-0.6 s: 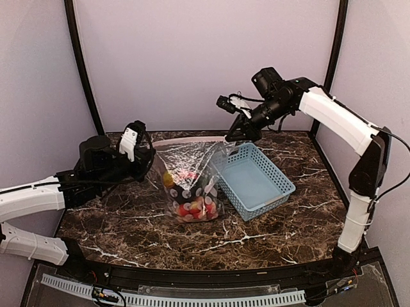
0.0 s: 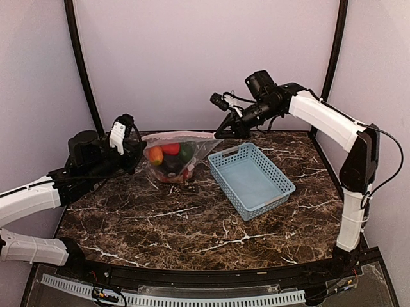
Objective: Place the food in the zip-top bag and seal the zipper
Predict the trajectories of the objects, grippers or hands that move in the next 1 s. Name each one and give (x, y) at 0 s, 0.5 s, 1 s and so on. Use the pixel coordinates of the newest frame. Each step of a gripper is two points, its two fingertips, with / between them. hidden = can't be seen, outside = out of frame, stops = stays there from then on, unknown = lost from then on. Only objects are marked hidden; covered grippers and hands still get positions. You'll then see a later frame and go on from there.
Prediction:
clear zip-top bag with food: (177, 155) (174, 187) (177, 200)
robot's left gripper: (146, 144)/(147, 144) (130, 171)/(138, 181) (128, 158)/(142, 167)
robot's right gripper: (215, 138)/(215, 136) (216, 197)/(213, 190) (236, 176)/(233, 164)

